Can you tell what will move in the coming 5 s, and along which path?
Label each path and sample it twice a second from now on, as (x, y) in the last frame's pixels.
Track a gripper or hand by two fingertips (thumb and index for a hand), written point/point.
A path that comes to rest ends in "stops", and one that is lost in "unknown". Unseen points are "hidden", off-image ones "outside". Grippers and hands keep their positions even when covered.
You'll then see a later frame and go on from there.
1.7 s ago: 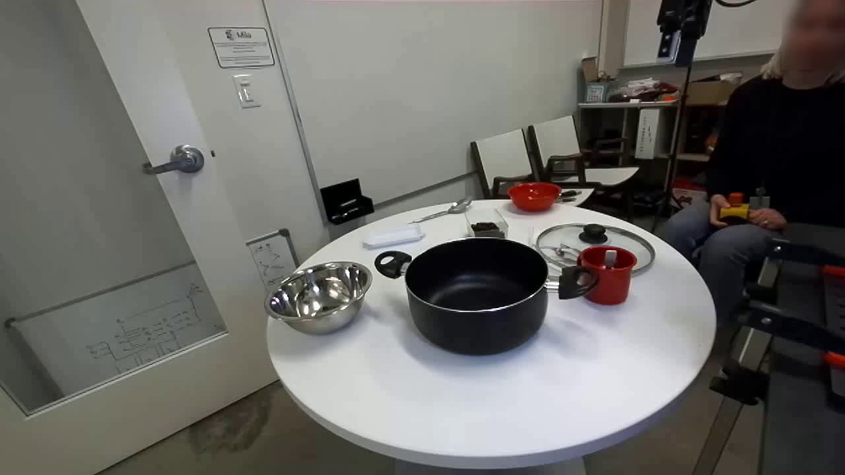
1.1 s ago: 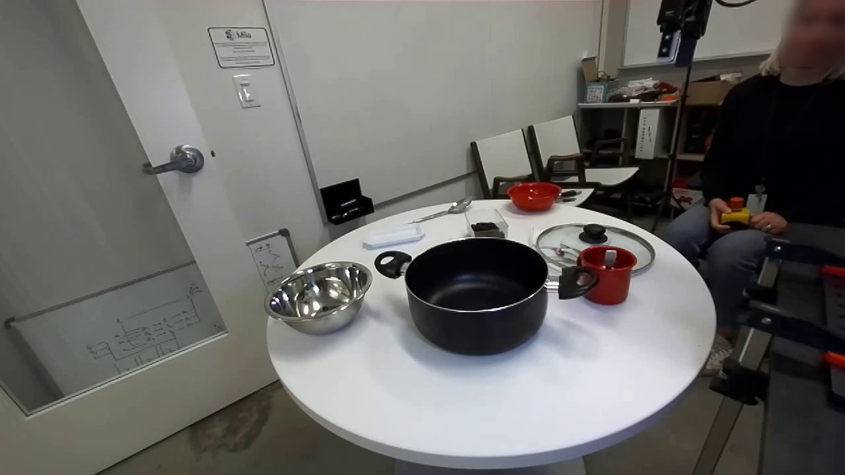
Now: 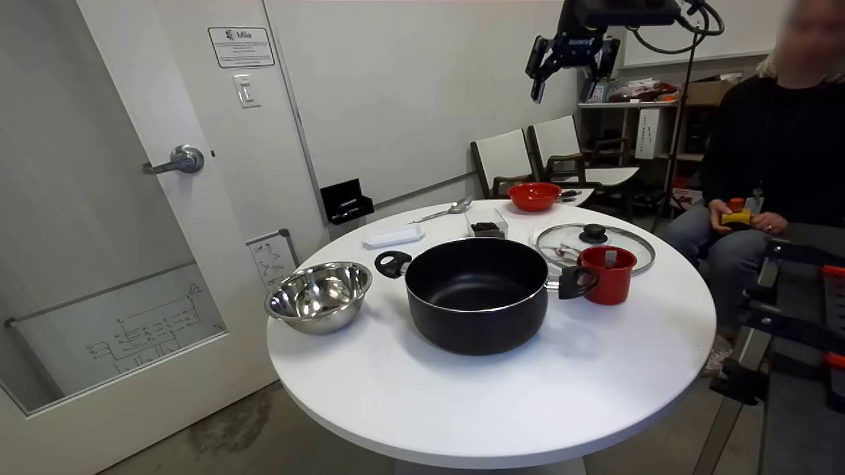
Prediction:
yellow and red emergency stop button: (737, 214) (737, 214) (738, 214) (738, 214) (738, 214) (739, 213) (752, 208) (768, 201) (776, 199) stops
human hand on the left: (730, 211)/(730, 230) (731, 211)/(730, 230) (731, 211)/(730, 230) (731, 211)/(730, 230) (731, 211)/(730, 230) (733, 210)/(731, 228) (745, 205)/(744, 224) (762, 199)/(760, 218) (770, 198)/(768, 217) stops
human hand on the right: (754, 218)/(751, 226) (754, 218)/(752, 226) (755, 218)/(752, 226) (755, 218)/(753, 226) (755, 218)/(753, 226) (756, 216)/(754, 224) (769, 212)/(767, 220) (785, 206)/(784, 213) (793, 204)/(792, 211) stops
gripper: (579, 100)/(535, 102) (567, 125)/(518, 130) (569, 120)/(520, 122) (572, 98)/(527, 94) (557, 123)/(515, 123) (540, 155)/(501, 160) (538, 150)/(499, 155) (527, 161)/(488, 166) (530, 179)/(493, 186) (531, 201)/(497, 206) (520, 211)/(488, 215)

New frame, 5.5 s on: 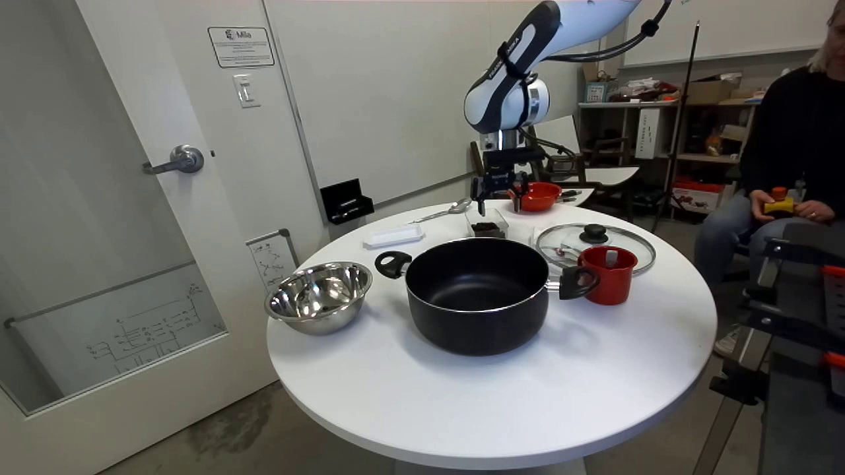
clear plastic container with dark food pieces: (486, 227) (486, 227) (486, 227) (486, 227) (486, 227) (487, 225) (490, 223) (483, 216) (475, 203) (474, 187) (471, 186)
gripper: (517, 212)/(486, 216) (522, 218)/(491, 224) (515, 219)/(491, 223) (508, 214)/(492, 216) (512, 215)/(490, 217) (503, 221)/(499, 221) (503, 216)/(502, 216) (499, 207)/(498, 207) (492, 192)/(491, 193) (492, 176)/(491, 176) (491, 175)/(490, 175)

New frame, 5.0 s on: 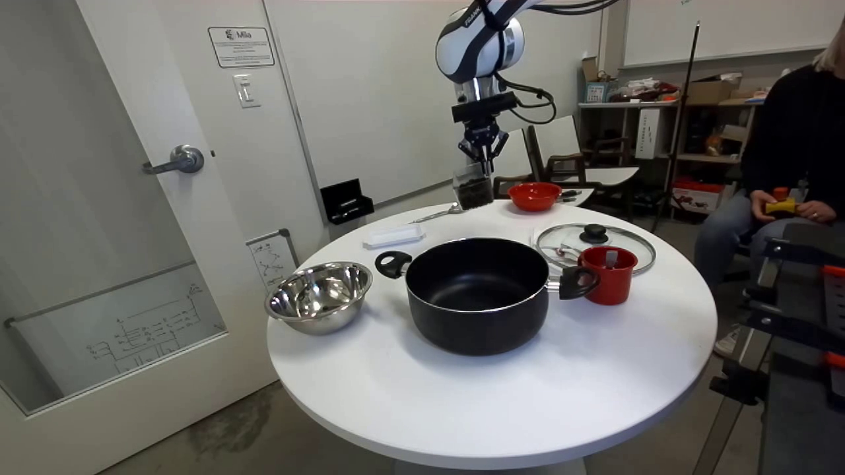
clear plastic container with dark food pieces: (471, 186) (474, 186) (475, 190) (482, 190) (497, 197) (511, 211) (511, 226) (505, 240) (496, 237) (483, 233) (469, 229)
gripper: (491, 175)/(490, 175) (493, 174)/(492, 174) (493, 178)/(492, 179) (495, 177)/(494, 177) (510, 176)/(509, 177) (519, 193)/(518, 193) (517, 207)/(516, 208) (507, 220)/(505, 220) (494, 216)/(493, 216) (491, 211)/(490, 211) (482, 214)/(481, 214)

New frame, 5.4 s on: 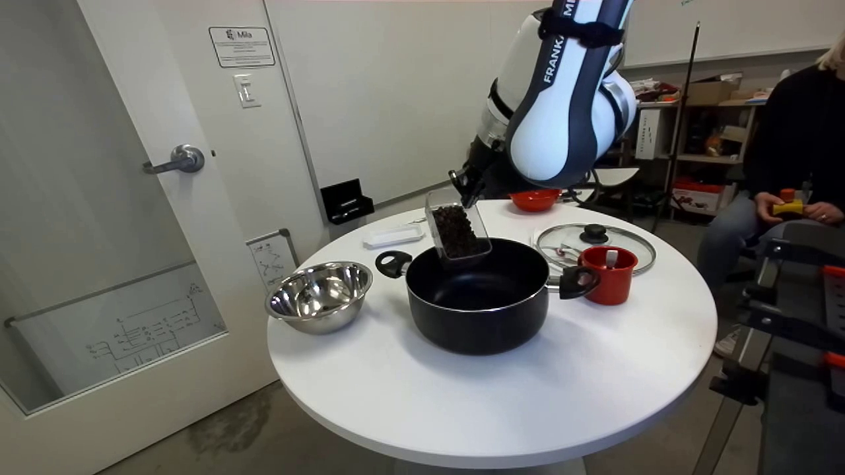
clear plastic container with dark food pieces: (458, 226) (433, 203) (471, 225) (480, 230) (487, 234) (490, 239) (491, 256) (474, 246) (482, 257) stops
gripper: (466, 207)/(464, 207) (440, 179)/(438, 179) (479, 203)/(478, 203) (485, 208)/(483, 208) (491, 212)/(490, 212) (492, 215)/(491, 216) (492, 231)/(491, 232) (473, 214)/(471, 214) (481, 222)/(479, 223) stops

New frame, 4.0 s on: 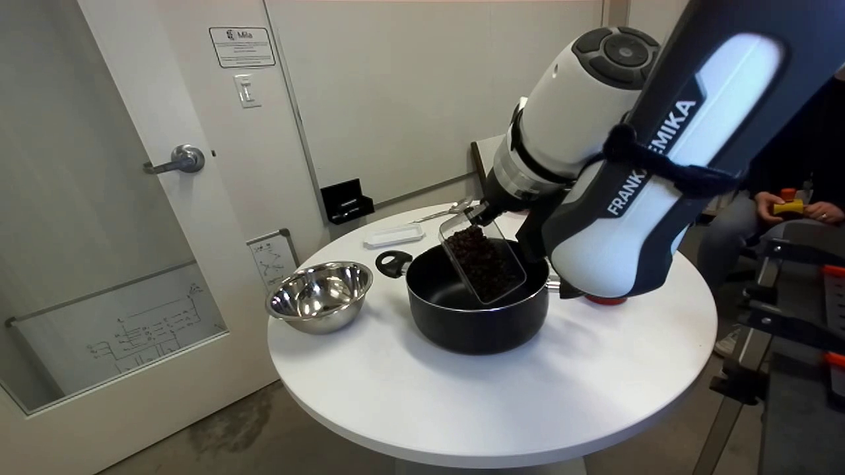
clear plastic container with dark food pieces: (482, 257) (485, 257) (488, 256) (491, 255) (483, 250) (471, 238) (467, 227) (464, 219) (461, 214) (458, 212) (455, 209)
gripper: (481, 222)/(479, 223) (487, 224)/(486, 225) (485, 221)/(484, 222) (489, 217)/(488, 218) (481, 214)/(480, 215) (472, 201)/(470, 202) (469, 190)/(467, 191) (466, 181)/(464, 181) (462, 176)/(461, 177) (459, 173)/(458, 174) (456, 168)/(455, 169)

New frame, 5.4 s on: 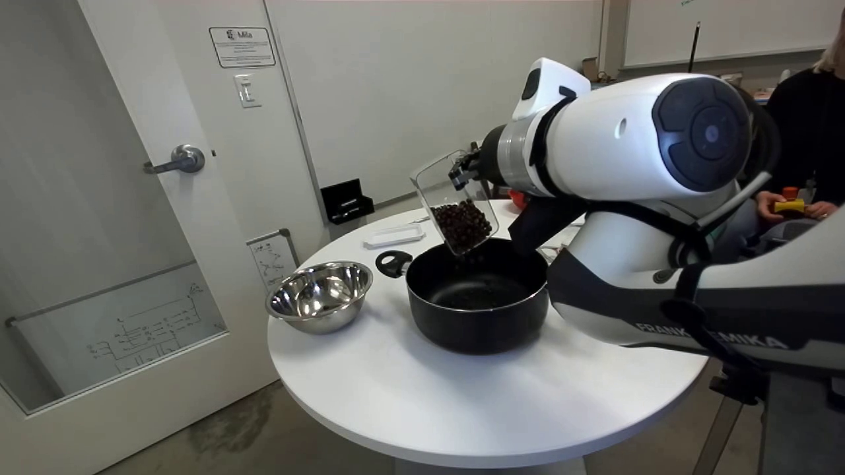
clear plastic container with dark food pieces: (456, 205) (457, 191) (457, 188) (457, 187) (456, 187) (451, 155) (459, 140) (467, 125) (476, 117) (494, 158) (510, 193)
yellow and red emergency stop button: (790, 202) (790, 202) (790, 202) (790, 202) (790, 202) hidden hidden hidden (777, 199) stops
human hand on the left: (784, 201)/(782, 219) (784, 201)/(782, 219) (784, 200)/(782, 218) (784, 199)/(782, 218) (784, 198)/(782, 218) outside outside outside (772, 197)/(769, 215) stops
human hand on the right: (808, 206)/(805, 212) (808, 206)/(805, 212) (808, 206)/(805, 212) (808, 206)/(805, 212) (808, 206)/(805, 212) outside outside outside (794, 204)/(793, 211) stops
gripper: (459, 164)/(457, 165) (460, 151)/(458, 152) (459, 148)/(457, 149) (459, 148)/(458, 149) (458, 147)/(457, 148) (456, 112)/(454, 113) (452, 95)/(450, 95) (471, 83)/(469, 83) (492, 93)/(490, 93) (503, 139)/(502, 139) (510, 173)/(508, 173)

